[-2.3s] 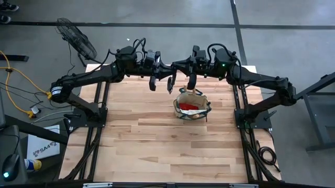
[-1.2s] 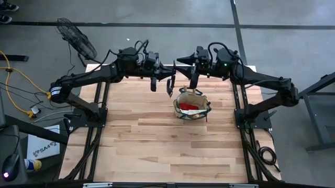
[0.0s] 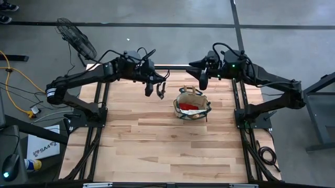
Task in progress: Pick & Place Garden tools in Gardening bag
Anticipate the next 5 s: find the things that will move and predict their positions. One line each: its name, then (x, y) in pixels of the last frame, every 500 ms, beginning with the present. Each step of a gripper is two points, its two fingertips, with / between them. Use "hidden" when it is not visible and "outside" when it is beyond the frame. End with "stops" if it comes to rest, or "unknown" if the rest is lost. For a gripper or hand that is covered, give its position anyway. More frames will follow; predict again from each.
black pruning shears: (163, 86) (163, 86) (164, 86) (165, 86) (168, 87) (172, 87) (174, 88) stops
robot's left gripper: (166, 79)/(166, 79) (162, 77)/(162, 77) (165, 81)/(165, 81) (167, 81)/(167, 81) (171, 82)/(171, 82) (175, 82)/(175, 82) (178, 82)/(178, 82) (180, 82)/(180, 82) (181, 84)/(181, 84) (178, 83)/(178, 83) (178, 86)/(178, 86)
robot's right gripper: (186, 70)/(189, 65) (187, 71)/(190, 66) (188, 72)/(191, 66) (189, 71)/(192, 66) (189, 71)/(192, 66) (191, 71)/(194, 65) (194, 73)/(197, 67) (194, 74)/(197, 68) (195, 75)/(198, 69) stops

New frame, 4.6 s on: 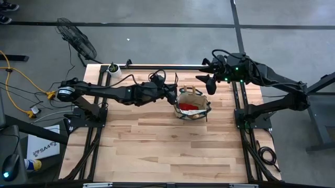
black pruning shears: (175, 89) (175, 90) (176, 91) (176, 93) (178, 95) (178, 97) (178, 98) (177, 101) stops
robot's left gripper: (177, 84)/(177, 84) (177, 86)/(177, 86) (178, 88)/(178, 88) (180, 89)/(180, 89) (182, 90)/(182, 90) (181, 93)/(181, 93) (182, 95)/(182, 95) (178, 92)/(183, 93) (169, 83)/(174, 87) (140, 70)/(146, 76) (132, 83)/(136, 89)
robot's right gripper: (196, 77)/(198, 71) (196, 77)/(198, 71) (196, 77)/(199, 71) (196, 78)/(199, 71) (197, 80)/(200, 73) (199, 80)/(201, 74) (199, 81)/(202, 74) (200, 82)/(203, 75) (206, 78)/(209, 72) (206, 83)/(208, 77) (201, 88)/(201, 84)

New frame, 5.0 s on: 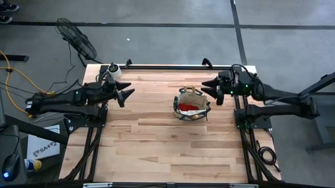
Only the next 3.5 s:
robot's left gripper: (132, 83)/(136, 89) (126, 87)/(129, 92) (128, 90)/(131, 95) (130, 93)/(131, 98) (130, 95)/(132, 100) (131, 96)/(132, 101) (131, 99)/(132, 105) (134, 104)/(133, 111)
robot's right gripper: (201, 88)/(201, 84) (206, 91)/(206, 87) (213, 92)/(212, 88) (215, 92)/(214, 88) (214, 96)/(214, 92) (211, 101)/(211, 96) stops

